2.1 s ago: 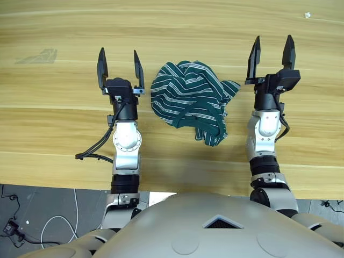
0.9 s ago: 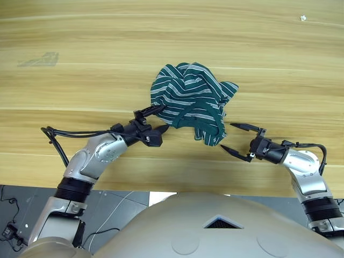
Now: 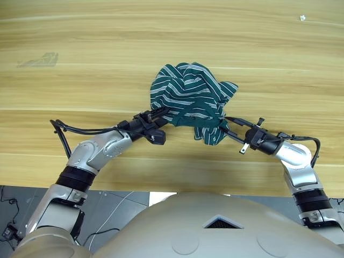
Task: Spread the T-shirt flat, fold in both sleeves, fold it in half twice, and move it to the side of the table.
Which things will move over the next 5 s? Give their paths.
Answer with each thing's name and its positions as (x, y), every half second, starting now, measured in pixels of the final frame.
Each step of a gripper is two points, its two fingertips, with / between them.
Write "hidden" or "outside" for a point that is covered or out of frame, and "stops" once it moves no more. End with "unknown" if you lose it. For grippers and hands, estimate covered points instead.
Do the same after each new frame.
green striped T-shirt: (192, 99) (193, 99) (200, 66) (207, 33) (203, 39) (200, 45) (200, 62) (204, 98) (207, 109) (208, 108) (208, 105)
left gripper: (170, 109)/(169, 119) (171, 106)/(170, 111) outside outside outside outside (151, 72)/(151, 76) (157, 132)/(156, 135) (163, 151)/(155, 160) (169, 102)/(160, 125) (179, 43)/(173, 78)
right gripper: (219, 127)/(224, 117) (223, 124)/(225, 120) outside outside outside outside (248, 55)/(248, 52) (240, 132)/(240, 129) (244, 159)/(244, 151) (255, 156)/(253, 138) (264, 128)/(264, 106)

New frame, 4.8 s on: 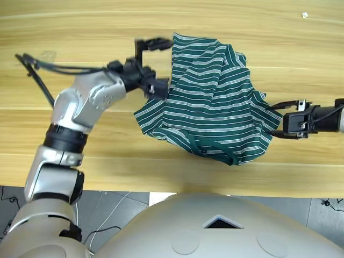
green striped T-shirt: (209, 105) (206, 104) (203, 105) (189, 114) (187, 114) (191, 111) (199, 106) (204, 103) (203, 100) (197, 94) (189, 93)
left gripper: (174, 43)/(169, 81) (188, 44)/(179, 74) (194, 41)/(184, 71) (171, 40)/(166, 74) (165, 36)/(162, 71) (157, 7)/(166, 47) (149, 6)/(163, 47) (152, 3)/(169, 45) (171, 12)/(182, 50) (174, 31)/(180, 63) (157, 33)/(167, 65)
right gripper: (266, 132)/(266, 109) (262, 121)/(260, 101) (253, 128)/(249, 109) (239, 173)/(234, 153) (243, 146)/(239, 125) (240, 89)/(243, 63) (239, 70)/(242, 45) (237, 35)/(250, 20) (236, 0)/(269, 0) (236, 0)/(276, 0) (236, 1)/(276, 0)

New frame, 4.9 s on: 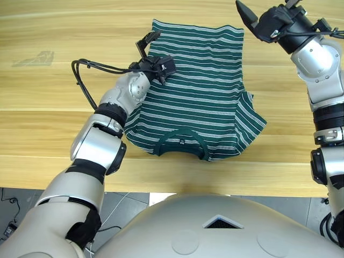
green striped T-shirt: (191, 92) (180, 93) (180, 93) (180, 93) (180, 93) (180, 93) (180, 93) (180, 93) (181, 93) (183, 93) (184, 93)
left gripper: (161, 33)/(170, 64) (141, 34)/(155, 67) (66, 0)/(133, 0) (74, 69)/(120, 64) (85, 122)/(113, 114) (101, 112)/(127, 108) (105, 111)/(121, 108) (107, 110)/(114, 108) (113, 104)/(117, 103) (129, 107)/(133, 107) (138, 109)/(149, 114)
right gripper: (236, 0)/(276, 0) (237, 4)/(276, 0) (235, 12)/(267, 0) (275, 5)/(310, 0) (303, 0)/(342, 0) (286, 0)/(332, 0) (284, 0)/(330, 0) (284, 0)/(329, 0) (282, 0)/(327, 0) (280, 1)/(323, 0) (277, 10)/(315, 0)

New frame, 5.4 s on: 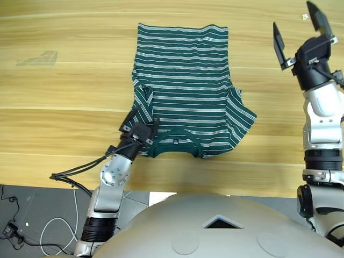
left gripper: (139, 105)/(159, 118) (113, 96)/(134, 102) (87, 87)/(110, 87) (80, 84)/(103, 82) (86, 85)/(109, 84) (82, 82)/(107, 87) (76, 77)/(102, 92) (87, 85)/(104, 103) (121, 109)/(116, 119) (137, 112)/(131, 122) (139, 122)/(134, 129)
right gripper: (274, 21)/(307, 1) (263, 63)/(284, 50) (253, 105)/(260, 98) (238, 121)/(241, 117) (222, 120)/(225, 117) (230, 107)/(238, 97) (244, 91)/(260, 73) (251, 97)/(264, 77) (244, 129)/(242, 116) (226, 137)/(224, 124) (224, 140)/(222, 133)

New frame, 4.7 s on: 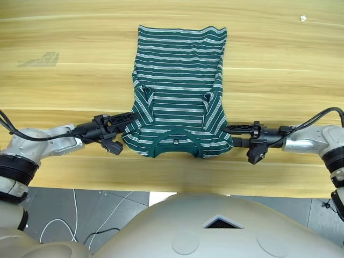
green striped T-shirt: (178, 92) (178, 94) (177, 94) (182, 119) (179, 105) (176, 90) (173, 77) (171, 73) (171, 73) (186, 70) (185, 118)
left gripper: (138, 116)/(131, 127) (140, 126)/(137, 131) (140, 128)/(138, 132) (141, 162)/(140, 167) (136, 128)/(135, 132) (131, 94)/(130, 98) (125, 58)/(126, 65) (116, 45)/(133, 58) (111, 46)/(138, 58) (86, 42)/(128, 48) (90, 28)/(131, 44)
right gripper: (226, 141)/(222, 129) (223, 139)/(222, 135) (223, 135)/(222, 133) (236, 157)/(235, 151) (228, 119)/(228, 113) (220, 81)/(220, 75) (216, 44)/(219, 37) (217, 36)/(235, 24) (206, 58)/(226, 33) (217, 66)/(223, 30) (212, 135)/(202, 106)

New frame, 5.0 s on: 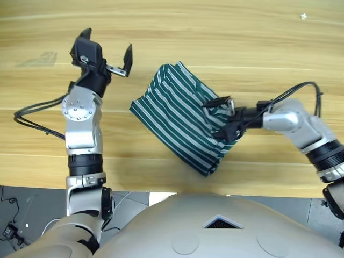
green striped T-shirt: (185, 118) (155, 121) (173, 144) (173, 144) (173, 144) (173, 144) (173, 137) (175, 132) (178, 133) (180, 133) (181, 132)
left gripper: (90, 28)/(131, 44) (121, 52)/(159, 68) (120, 61)/(157, 75) (121, 71)/(156, 87) (127, 76)/(159, 95) (129, 78)/(161, 98) (131, 80)/(162, 99) (133, 80)/(162, 100) stops
right gripper: (212, 135)/(202, 106) (161, 144)/(153, 114) (197, 156)/(206, 120) (229, 114)/(251, 86) (213, 138)/(229, 110) (208, 151)/(220, 123) (209, 142)/(217, 111) (206, 139)/(212, 107) (202, 147)/(206, 115) (201, 153)/(202, 121) (206, 154)/(210, 122)

